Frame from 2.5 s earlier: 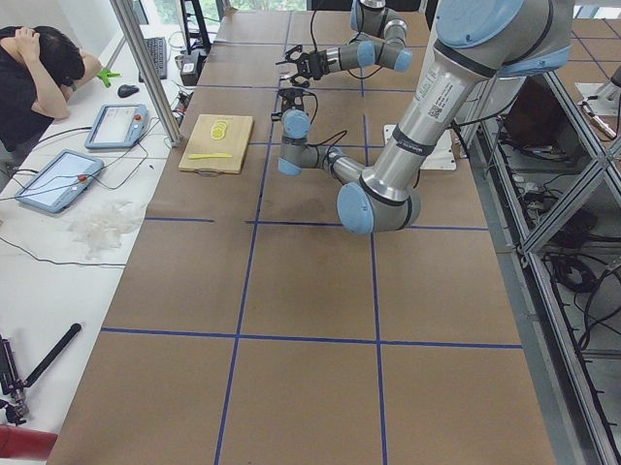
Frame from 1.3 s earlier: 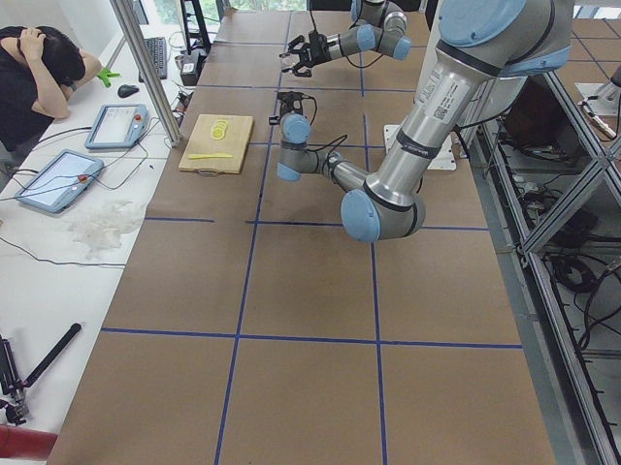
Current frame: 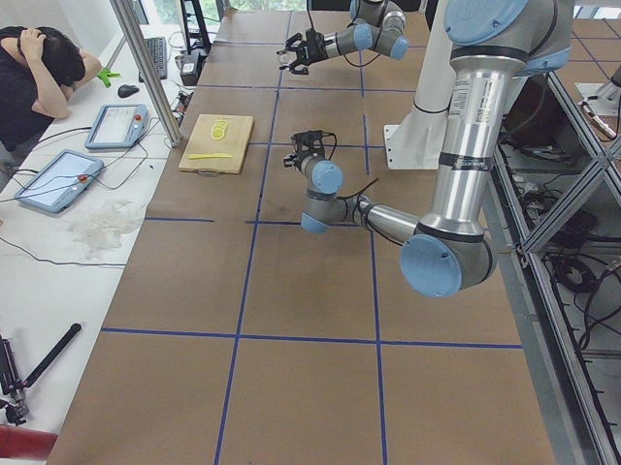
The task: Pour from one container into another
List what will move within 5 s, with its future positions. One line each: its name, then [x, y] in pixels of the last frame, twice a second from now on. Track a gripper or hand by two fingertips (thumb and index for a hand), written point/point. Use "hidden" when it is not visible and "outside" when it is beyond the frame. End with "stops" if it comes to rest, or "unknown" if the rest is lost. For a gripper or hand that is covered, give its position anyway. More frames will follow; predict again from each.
steel jigger: [297, 148] [304, 162] [311, 175] [317, 188] [321, 197] [325, 207] [322, 211] [317, 213] [313, 214] stops
human hand on the left: [44, 36]/[37, 28] [44, 36]/[37, 28] [44, 36]/[38, 28] [45, 36]/[38, 28] [45, 35]/[38, 28] [45, 35]/[38, 28] [54, 40]/[50, 33] [66, 48]/[68, 41] [75, 55]/[80, 48] [70, 61]/[75, 54] [70, 65]/[74, 59]
robot's left gripper: [298, 163]/[304, 162] [299, 182]/[304, 179] [304, 188]/[309, 184] [316, 191]/[320, 186] [320, 210]/[323, 205] [319, 213]/[321, 208] [315, 213]/[317, 209] [310, 216]/[313, 212] stops

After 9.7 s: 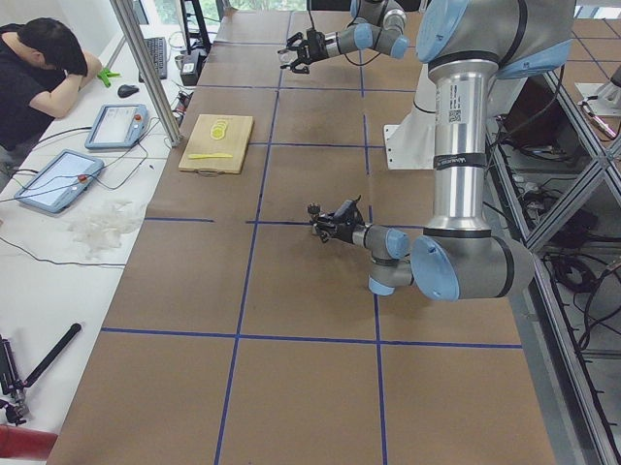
robot's left gripper: [311, 222]/[314, 218] [311, 222]/[314, 218] [311, 222]/[314, 218] [311, 222]/[315, 218] [310, 224]/[316, 218] [308, 226]/[319, 213] [306, 220]/[321, 203] [300, 213]/[315, 195] [296, 210]/[313, 193] [271, 221]/[294, 209] [222, 248]/[249, 235]

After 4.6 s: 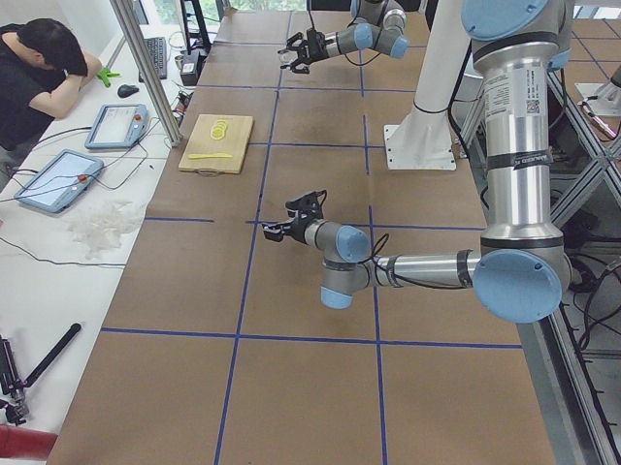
small clear glass cup: [284, 59] [284, 59] [285, 59] [285, 60] [285, 60] [288, 62] [292, 65] [297, 68] [301, 71] [304, 73] [306, 76]
robot's left gripper: [265, 225]/[288, 214] [214, 254]/[241, 239] [187, 290]/[211, 270] [218, 338]/[236, 309] [254, 347]/[262, 313] [267, 346]/[273, 312] [265, 342]/[272, 308] [264, 341]/[271, 307] stops
robot's right gripper: [280, 67]/[278, 54] [281, 67]/[278, 54] [281, 68]/[278, 55] [281, 68]/[279, 55] [281, 68]/[279, 55] [284, 71]/[282, 59] [289, 74]/[287, 63] [292, 75]/[292, 65] [297, 78]/[297, 70] [298, 85]/[298, 78] [302, 81]/[302, 75]

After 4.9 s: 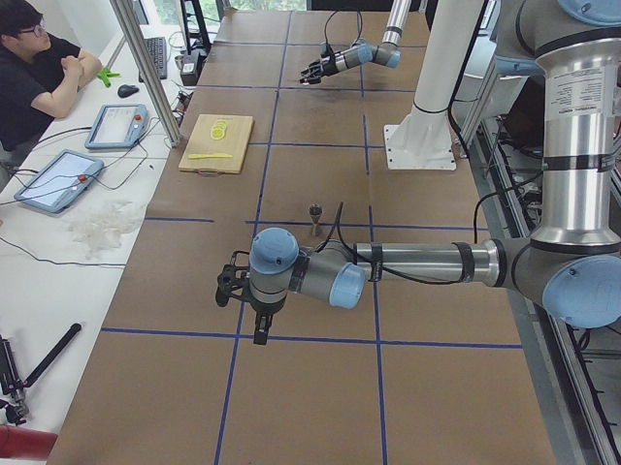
robot's right gripper: [300, 83]/[301, 76] [306, 80]/[306, 74] [309, 84]/[310, 78] [310, 86]/[310, 80] [310, 86]/[310, 80] [311, 87]/[312, 77] [311, 88]/[312, 77] [310, 89]/[311, 79] [310, 88]/[311, 78] [310, 86]/[311, 75] [310, 79]/[311, 68]

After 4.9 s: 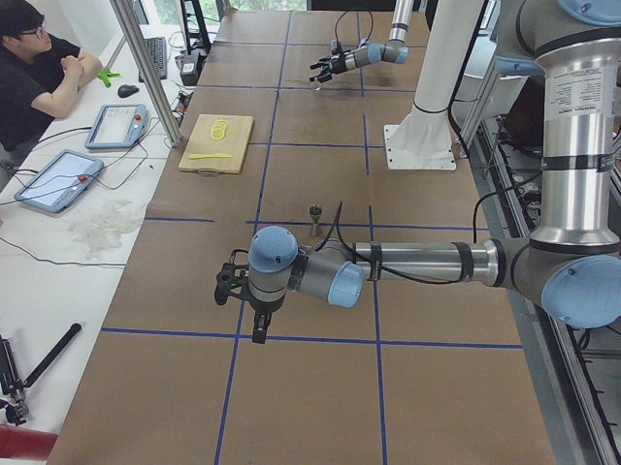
robot's left gripper: [260, 336]/[267, 302] [260, 336]/[267, 302] [260, 337]/[267, 303] [260, 337]/[268, 303] [261, 338]/[268, 304] [261, 338]/[268, 304] [263, 340]/[270, 306] [266, 342]/[272, 308] [270, 345]/[275, 311] [279, 348]/[284, 313] [281, 344]/[285, 310]
robot's right gripper: [310, 81]/[311, 70] [310, 76]/[310, 65] [293, 63]/[292, 52] [288, 35]/[286, 23] [302, 8]/outside [320, 8]/outside [324, 11]/[324, 3] stops

